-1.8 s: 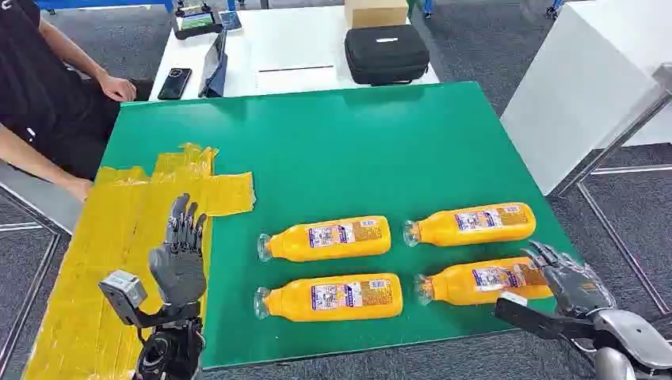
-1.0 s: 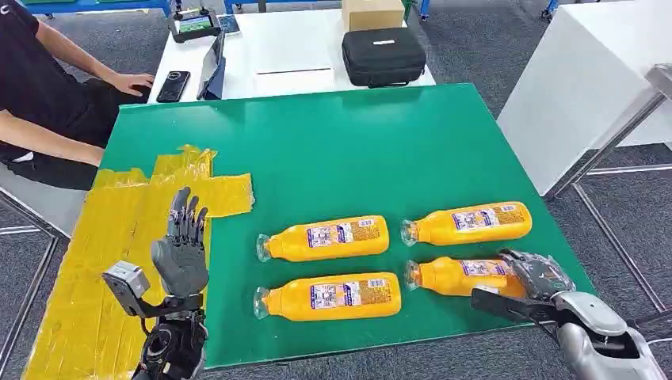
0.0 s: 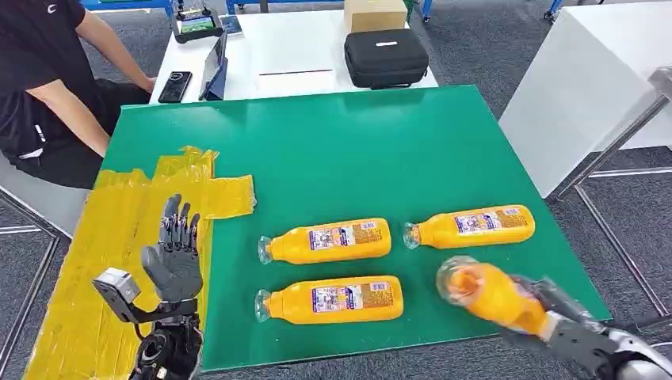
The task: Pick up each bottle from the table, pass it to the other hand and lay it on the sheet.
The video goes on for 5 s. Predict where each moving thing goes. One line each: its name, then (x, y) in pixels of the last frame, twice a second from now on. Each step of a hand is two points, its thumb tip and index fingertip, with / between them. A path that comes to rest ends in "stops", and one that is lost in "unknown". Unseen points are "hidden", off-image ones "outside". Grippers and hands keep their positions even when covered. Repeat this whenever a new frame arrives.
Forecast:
orange detergent bottle: (502, 298) (513, 251) (493, 181) (299, 140) (258, 157) (224, 172) (209, 188) (205, 199) (206, 204) (204, 206) (194, 191)
left robot hand: (197, 215)/(178, 194) (207, 211)/(187, 189) (226, 198)/(204, 176) (245, 172)/(222, 148) (237, 183)/(225, 154) (230, 188)/(223, 157) (223, 190)/(214, 159) (221, 195)/(208, 163) (222, 197)/(214, 171) (220, 200)/(224, 184) (219, 189)/(191, 159)
right robot hand: (502, 332)/(512, 278) (505, 283)/(531, 232) (484, 215)/(514, 167) (320, 184)/(334, 135) (289, 195)/(298, 150) (263, 206)/(269, 164) (250, 217)/(255, 178) (248, 224)/(249, 186) (247, 230)/(248, 188) (245, 233)/(245, 190) (259, 235)/(255, 183)

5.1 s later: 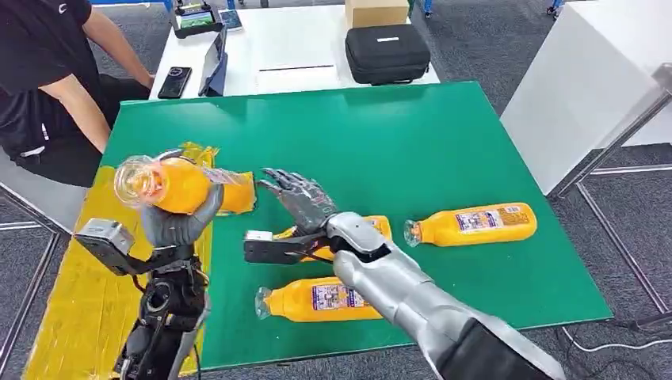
orange detergent bottle: (191, 188) (147, 183) (155, 208) (176, 230) (174, 230) (170, 231) (164, 235) (162, 234) (166, 227) stops
orange detergent bottle: (332, 298) (332, 298) (332, 298) (332, 298) (332, 297) (335, 293) (338, 283) (339, 276) (340, 287) (341, 277) (341, 276)
left robot hand: (218, 186)/(182, 152) (189, 205)/(197, 164) (191, 220)/(194, 181) (203, 241)/(208, 206) (201, 241)/(207, 204) (197, 238)/(201, 193) (194, 237)/(196, 192) (186, 218)/(174, 178) (138, 202)/(117, 151) (84, 168)/(62, 144) (85, 166)/(63, 142)
right robot hand: (262, 235)/(257, 182) (323, 200)/(329, 151) (323, 237)/(322, 181) (311, 293)/(295, 236) (311, 300)/(297, 245) (316, 304)/(313, 251) (321, 308)/(321, 257) (327, 313)/(326, 259) (340, 313)/(335, 250) (362, 296)/(368, 218) (362, 296)/(369, 229)

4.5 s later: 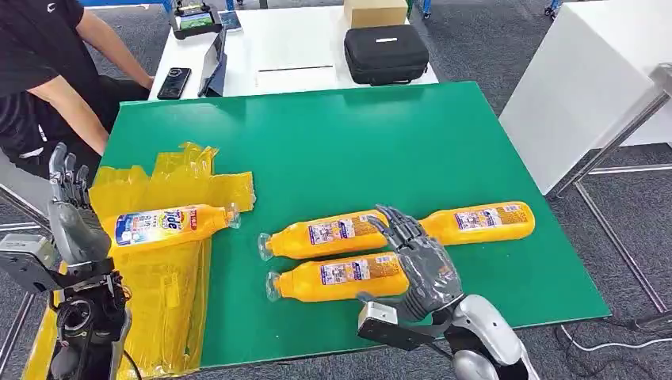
orange detergent bottle: (166, 227) (164, 224) (162, 222) (160, 219) (141, 146) (142, 94) (167, 78) stops
orange detergent bottle: (341, 277) (341, 276) (340, 276) (339, 275) (331, 272) (325, 270) stops
left robot hand: (84, 168)/(62, 144) (85, 166)/(63, 142) (87, 164)/(63, 140) (88, 162)/(64, 138) (98, 150)/(73, 125) (106, 141)/(81, 117) (110, 139)/(86, 115) stops
right robot hand: (362, 296)/(368, 218) (362, 296)/(369, 229) (362, 297)/(370, 239) (362, 297)/(371, 250) (355, 290)/(362, 247) (350, 286)/(356, 245) stops
human hand on the left: outside outside outside (145, 199)/(133, 222) (138, 151)/(146, 175) (143, 116)/(161, 140) (160, 105)/(174, 126) outside outside outside outside

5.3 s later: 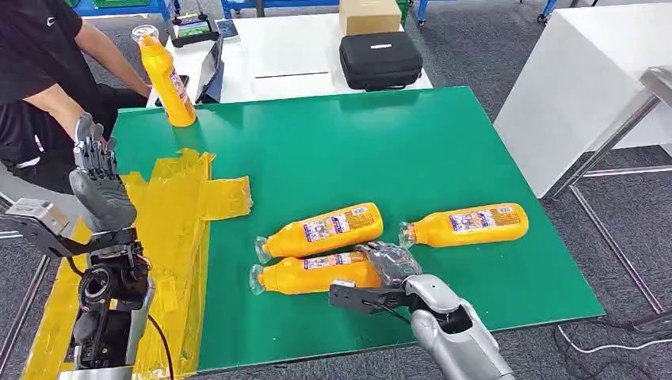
orange detergent bottle: (322, 272) (322, 272) (322, 272) (322, 272) (322, 272) (322, 272) (322, 272) (349, 222) (363, 208) (371, 207) (380, 205)
left robot hand: (111, 140)/(88, 113) (111, 140)/(88, 113) (111, 140)/(88, 113) (111, 140)/(88, 113) (111, 140)/(88, 113) (111, 140)/(88, 113) (111, 140)/(88, 113) (100, 159)/(71, 137) (111, 173)/(84, 150) (129, 185)/(105, 160) (146, 196)/(126, 169)
right robot hand: (346, 289)/(354, 247) (346, 289)/(354, 247) (346, 289)/(354, 247) (346, 289)/(354, 247) (346, 289)/(354, 247) (346, 289)/(354, 247) (346, 289)/(354, 247) (368, 271)/(388, 221) (380, 262)/(399, 207) (388, 255)/(401, 197) (397, 249)/(403, 188)

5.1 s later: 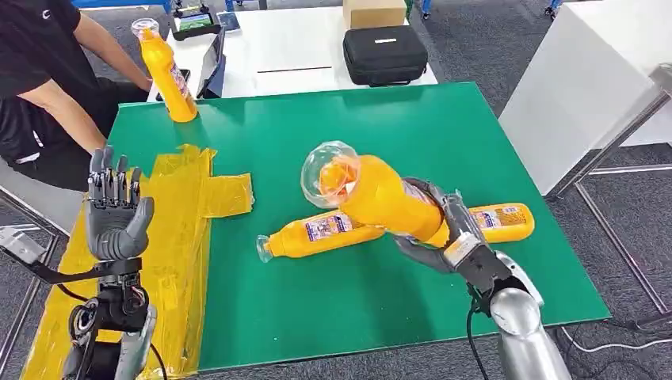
orange detergent bottle: (382, 197) (352, 126) (300, 109) (241, 127) (190, 142) (174, 142) (179, 152) (184, 162) (186, 162) (149, 167) (114, 175)
left robot hand: (148, 198)/(138, 168) (169, 196)/(171, 164) (185, 181)/(185, 147) (198, 172)/(192, 141) (210, 165)/(197, 136) (214, 161)/(194, 133) (219, 168)/(197, 137) (224, 175)/(200, 140) (227, 175)/(206, 142) (193, 175)/(162, 145) (158, 180)/(122, 150)
right robot hand: (396, 239)/(404, 180) (372, 184)/(387, 125) (333, 171)/(344, 114) (290, 186)/(294, 130) (251, 201)/(252, 146) (229, 214)/(239, 161) (230, 217)/(239, 167) (231, 221)/(239, 174) (232, 221)/(241, 174) (279, 198)/(290, 141) (331, 175)/(340, 108)

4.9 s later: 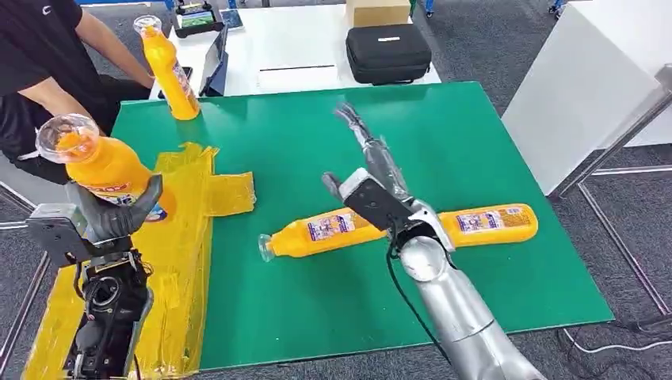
orange detergent bottle: (110, 172) (128, 187) (148, 205) (175, 228) (184, 227) (187, 225) (187, 223) (187, 220) (187, 218) (174, 208) (142, 146)
left robot hand: (158, 176)/(118, 147) (159, 197)/(139, 160) (166, 218)/(164, 178) (189, 240)/(195, 202) (197, 239)/(210, 195) (199, 223)/(204, 177) (169, 182)/(151, 134) (137, 149)/(102, 99) (102, 146)/(71, 93) (103, 144)/(71, 90) (106, 142)/(77, 88)
right robot hand: (327, 176)/(338, 109) (350, 168)/(349, 106) (370, 162)/(358, 103) (372, 164)/(360, 107) (375, 170)/(362, 116) (376, 181)/(366, 127) (368, 183)/(363, 136) (357, 189)/(357, 148) (340, 206)/(343, 166) (344, 230)/(340, 179) (354, 250)/(342, 195)
human hand on the left: outside outside outside outside outside outside outside outside (117, 100)/(118, 116) (147, 177)/(138, 197) (137, 148)/(145, 172)
human hand on the right: (149, 90)/(161, 86) (149, 90)/(160, 86) (148, 90)/(160, 86) (148, 90)/(160, 86) (150, 91)/(162, 87) (150, 91)/(162, 87) outside outside (117, 35)/(134, 42) (130, 97)/(147, 94) (135, 99)/(149, 95)

